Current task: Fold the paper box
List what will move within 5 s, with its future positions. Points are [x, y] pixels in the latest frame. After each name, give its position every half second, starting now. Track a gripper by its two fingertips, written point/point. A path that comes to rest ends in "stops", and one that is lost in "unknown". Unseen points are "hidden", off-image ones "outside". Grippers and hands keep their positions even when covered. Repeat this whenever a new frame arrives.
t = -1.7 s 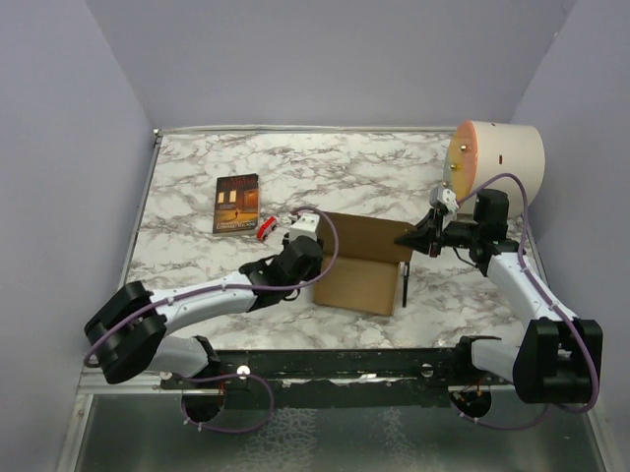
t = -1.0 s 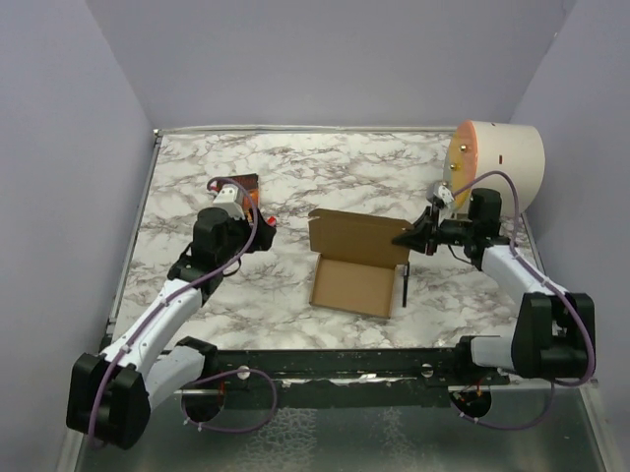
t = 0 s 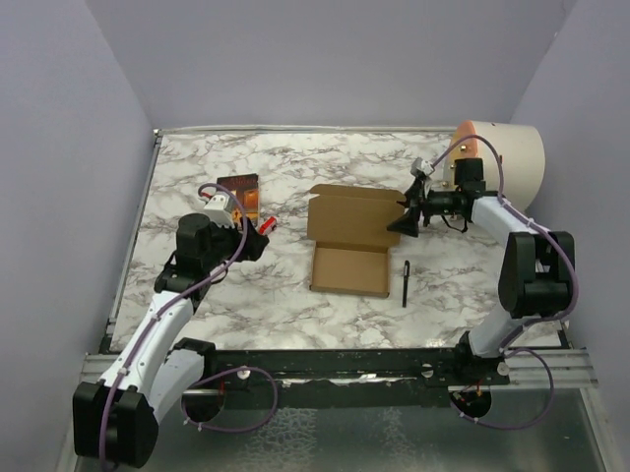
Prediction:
red and white toy car: [267, 228] [267, 228] [267, 228] [267, 228] [266, 229] [266, 230] [303, 247] [333, 256] [341, 261] [340, 264] [336, 264]
robot's left gripper: [248, 236]/[267, 238] [257, 238]/[274, 239] [252, 226]/[268, 227] [262, 216]/[278, 221] [261, 225]/[271, 230] [266, 229]/[269, 230] [302, 248]/[303, 249] [335, 257]/[336, 257] [341, 266]/[343, 265] [337, 265]/[341, 264] [327, 262]/[336, 262]
robot's right gripper: [388, 227]/[393, 206] [400, 239]/[411, 211] [401, 260]/[412, 231] stops

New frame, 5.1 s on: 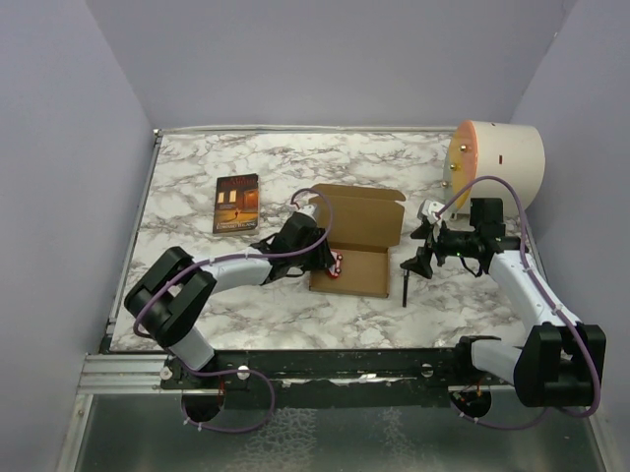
black pen: [406, 283] [406, 283] [406, 283] [406, 283] [406, 283] [417, 276] [420, 274] [424, 268] [402, 261] [368, 262] [360, 266]
robot's left gripper: [325, 261]/[334, 261] [310, 235]/[326, 237] [258, 205]/[293, 217] [240, 225]/[273, 238] [239, 222]/[272, 235] stops
robot's right gripper: [401, 264]/[411, 236] [401, 264]/[411, 236] [404, 268]/[413, 242] [403, 282]/[413, 262] [405, 285]/[414, 270] [416, 277]/[421, 270] [421, 275]/[422, 272] [425, 271]/[426, 269] [402, 259]/[403, 257] [362, 262]/[362, 260] [356, 265]/[357, 264]

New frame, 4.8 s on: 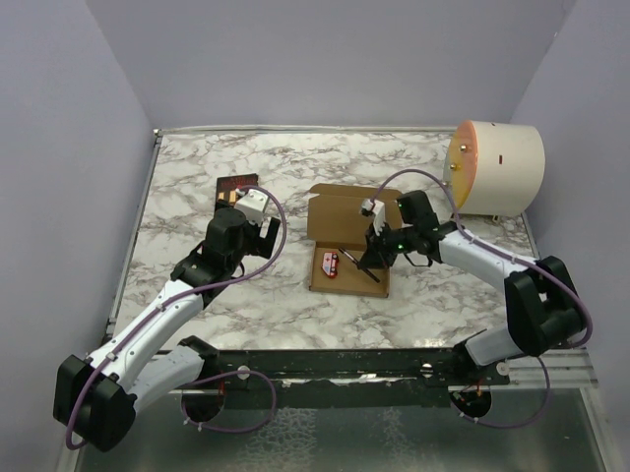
robot's left gripper: [237, 220]/[270, 232] [236, 220]/[269, 232] [236, 221]/[269, 232] [240, 221]/[273, 233] [264, 212]/[292, 221] [293, 197]/[307, 201] [312, 202]/[318, 206] [317, 204]/[321, 207] [312, 202]/[316, 205] [315, 201]/[316, 202] [311, 209]/[311, 209]
robot's right gripper: [359, 264]/[360, 263] [357, 267]/[358, 265] [358, 267]/[362, 263] [365, 259]/[371, 247] [376, 227]/[386, 197] [390, 237]/[401, 214] [395, 232]/[406, 211] [396, 232]/[407, 212] [396, 233]/[408, 213] [397, 233]/[408, 213] [401, 230]/[413, 211]

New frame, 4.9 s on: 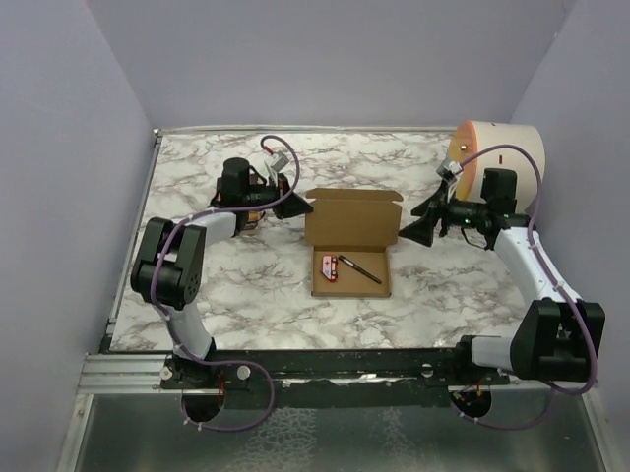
brown cardboard box: [352, 242] [349, 244] [345, 245] [345, 244] [343, 235] [340, 221] [340, 208] [342, 202] [341, 210] [342, 215] [341, 219]
red and white toy car: [330, 267] [326, 269] [324, 269] [323, 269] [321, 262] [320, 254] [322, 244] [323, 235] [318, 239] [318, 243] [319, 247]
black pen: [360, 269] [357, 270] [354, 270] [353, 270] [350, 262] [345, 252] [345, 240] [346, 233] [341, 240] [342, 244] [341, 248]
robot's left gripper: [312, 207]/[312, 207] [306, 213]/[306, 213] [305, 213]/[305, 213] [305, 213]/[305, 213] [302, 201]/[302, 201] [300, 192]/[300, 192] [300, 186]/[300, 186] [304, 178]/[304, 178] [307, 181]/[307, 181] [307, 188]/[307, 188] [306, 192]/[306, 192]
robot's right gripper: [400, 231]/[411, 212] [399, 212]/[409, 193] [392, 216]/[399, 203] [388, 214]/[389, 211] [384, 204]/[385, 203] [376, 188]/[378, 186] [373, 181]/[375, 180] [375, 171]/[377, 170] [378, 184]/[380, 184] [378, 190]/[381, 189] [377, 193]/[380, 193]

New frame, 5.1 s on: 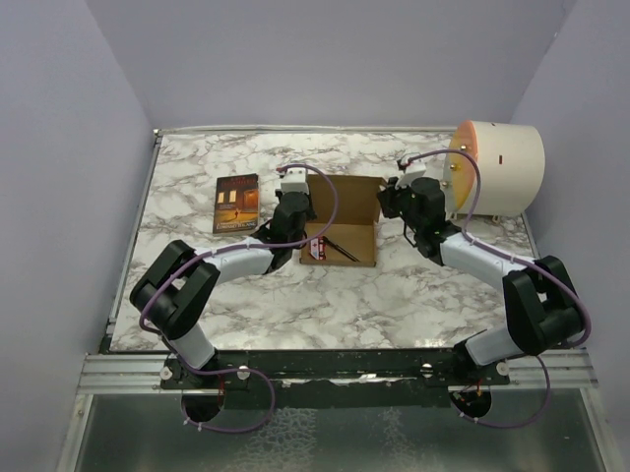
brown cardboard box: [341, 220] [344, 206] [345, 200] [342, 205] [341, 210] [342, 213] [342, 210] [342, 214] [342, 218] [343, 221] [346, 223]
red and white toy car: [317, 248] [321, 236] [322, 230] [320, 230] [318, 230] [318, 230] [319, 228] [317, 222] [316, 217] [319, 222] [321, 222]
black pen: [341, 249] [344, 235] [344, 228] [341, 230] [339, 232] [340, 231] [340, 227] [340, 222] [340, 218] [344, 220] [349, 221]
robot's left gripper: [306, 192]/[306, 192] [304, 183]/[304, 183] [306, 176]/[306, 176] [305, 179]/[305, 179] [305, 187]/[305, 187] [306, 193]/[306, 193] [306, 192]/[306, 192] [306, 193]/[306, 193] [305, 203]/[305, 203] [307, 213]/[307, 213] [308, 214]/[308, 214]
robot's right gripper: [377, 194]/[379, 193] [373, 178]/[375, 178] [373, 169]/[376, 169] [373, 178]/[376, 178] [374, 188]/[377, 188] [374, 193]/[377, 192] [371, 184]/[373, 184] [371, 187]/[374, 187] [372, 199]/[374, 199] [372, 207]/[376, 207] [371, 210]/[379, 207]

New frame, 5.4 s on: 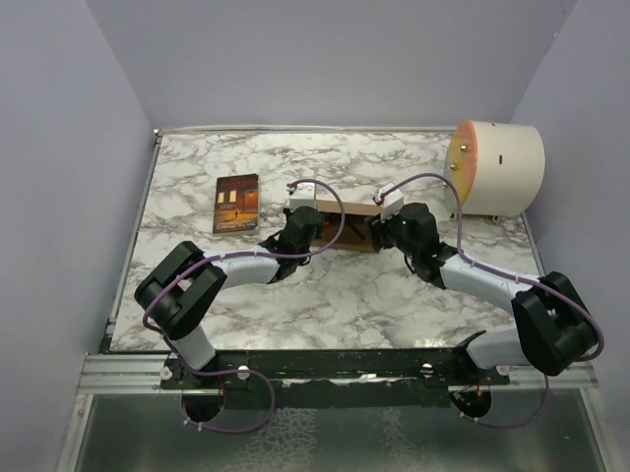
robot's left gripper: [311, 215]/[311, 215] [312, 215]/[312, 215] [313, 215]/[313, 215] [313, 216]/[313, 216] [314, 216]/[314, 216] [314, 216]/[314, 216] [315, 216]/[315, 216] [309, 218]/[317, 219] [295, 232]/[315, 238] [308, 229]/[325, 233] [320, 232]/[328, 234]
robot's right gripper: [366, 229]/[383, 218] [370, 243]/[393, 226] [380, 262]/[397, 237] [373, 266]/[372, 228] [358, 229]/[358, 206] [360, 219]/[360, 209] [361, 218]/[361, 215] [362, 216]/[362, 214] [364, 225]/[364, 223] [367, 247]/[367, 243] [367, 258]/[367, 246]

